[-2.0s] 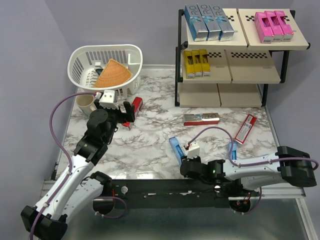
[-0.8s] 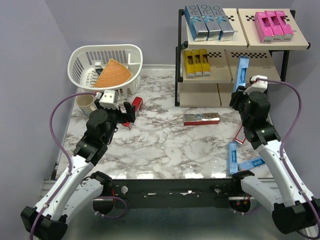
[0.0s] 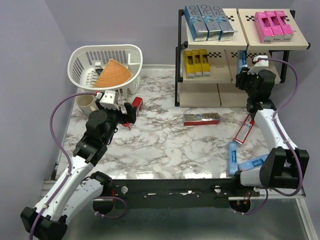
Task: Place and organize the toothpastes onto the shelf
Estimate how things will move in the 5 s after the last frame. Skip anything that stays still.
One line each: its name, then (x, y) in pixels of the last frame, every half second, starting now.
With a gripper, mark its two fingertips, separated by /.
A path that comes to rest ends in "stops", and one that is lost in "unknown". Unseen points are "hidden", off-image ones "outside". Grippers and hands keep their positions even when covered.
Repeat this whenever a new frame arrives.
light blue toothpaste box: (242, 62) (234, 64) (234, 64) (239, 64) (258, 64) (268, 63) stops
light blue toothpaste box: (233, 158) (233, 158) (233, 158) (233, 158) (233, 158) (233, 158) (233, 158) (233, 158) (233, 158) (233, 158) (226, 159)
robot's right gripper: (238, 75)/(245, 75) (237, 70)/(247, 70) (234, 72)/(244, 71) (241, 73)/(248, 72) (258, 72)/(266, 72) (271, 70)/(278, 70) (270, 71)/(281, 72) (267, 77)/(282, 83) (240, 113)/(252, 123) (224, 140)/(238, 149) (219, 148)/(230, 151)

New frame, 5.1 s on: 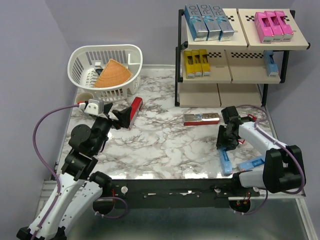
light blue toothpaste box: (225, 160) (187, 146) (181, 145) (182, 146) (183, 145) (188, 140) (203, 116) (231, 86) (241, 71) (252, 62) (254, 62)
robot's right gripper: (217, 148)/(225, 150) (180, 137)/(187, 136) (174, 148)/(186, 144) (180, 159)/(191, 153) (180, 163)/(188, 160) (185, 157)/(192, 155) (202, 131)/(210, 130) (225, 105)/(234, 104) (236, 87)/(244, 87) (247, 73)/(255, 73) (249, 73)/(258, 73)

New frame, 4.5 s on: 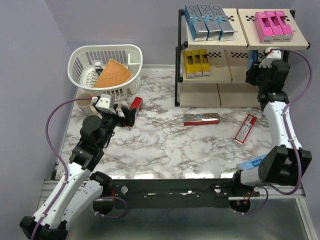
light blue toothpaste box: (253, 61) (254, 62) (256, 64) (258, 64) stops
light blue toothpaste box: (254, 163) (254, 163) (254, 163) (254, 163) (254, 163) (254, 163) (253, 164) (250, 162) (244, 156) (220, 149) (202, 146)
red and white toothpaste box: (246, 129) (246, 129) (246, 129) (246, 129) (246, 129) (246, 129) (246, 129) (246, 129) (246, 129) (240, 125) (236, 123)
robot's left gripper: (117, 104)/(135, 108) (117, 104)/(135, 107) (117, 104)/(135, 107) (117, 104)/(135, 108) (117, 104)/(135, 108) (112, 105)/(130, 110) (115, 113)/(132, 120) (118, 114)/(135, 122) (118, 114)/(135, 122) (118, 113)/(135, 119) (118, 112)/(134, 117)
robot's right gripper: (247, 72)/(255, 72) (249, 74)/(258, 74) (253, 74)/(261, 74) (259, 72)/(267, 72) (258, 69)/(275, 72) (263, 98)/(276, 111) (253, 140)/(261, 157) (247, 152)/(252, 167) (244, 152)/(247, 160) (216, 147)/(222, 152) (186, 148)/(197, 145)

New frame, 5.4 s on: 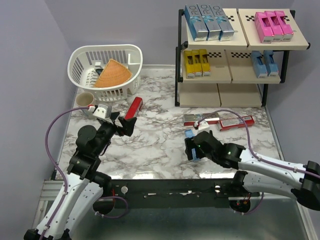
light blue toothpaste box: (192, 145) (192, 144) (192, 144) (192, 144) (191, 141) (199, 127) (228, 97) (239, 74) (243, 68) (244, 68) (247, 65)
robot's right gripper: (186, 151)/(201, 145) (187, 162)/(200, 158) (193, 161)/(202, 160) (191, 160)/(201, 158) (192, 156)/(199, 156) (197, 141)/(204, 140) (225, 111)/(233, 111) (236, 85)/(244, 86) (241, 75)/(250, 77) (245, 72)/(252, 73) (246, 70)/(253, 70)

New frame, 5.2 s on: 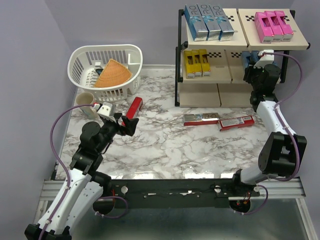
light blue toothpaste box: (249, 64) (253, 64) stops
robot's right gripper: (247, 69)/(254, 69) (251, 69)/(258, 69) (251, 68)/(262, 69) (253, 61)/(266, 61) (240, 66)/(252, 65) (240, 67)/(253, 68) (236, 72)/(250, 73) (201, 107)/(215, 108) (174, 108)/(188, 105) (175, 120)/(187, 117) (185, 135)/(197, 132)

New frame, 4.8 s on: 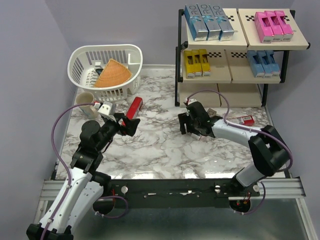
silver and red toothpaste box: (205, 123) (206, 124) (206, 124) (201, 121) (192, 111) (189, 99) (187, 90) stops
robot's right gripper: (181, 130)/(192, 126) (191, 136)/(204, 135) (196, 137)/(209, 140) (196, 131)/(205, 132) (185, 117)/(194, 116) (187, 112)/(196, 111) (184, 97)/(193, 98) (178, 92)/(192, 93) (182, 105)/(188, 105) (180, 100)/(184, 101) (180, 102)/(185, 102)

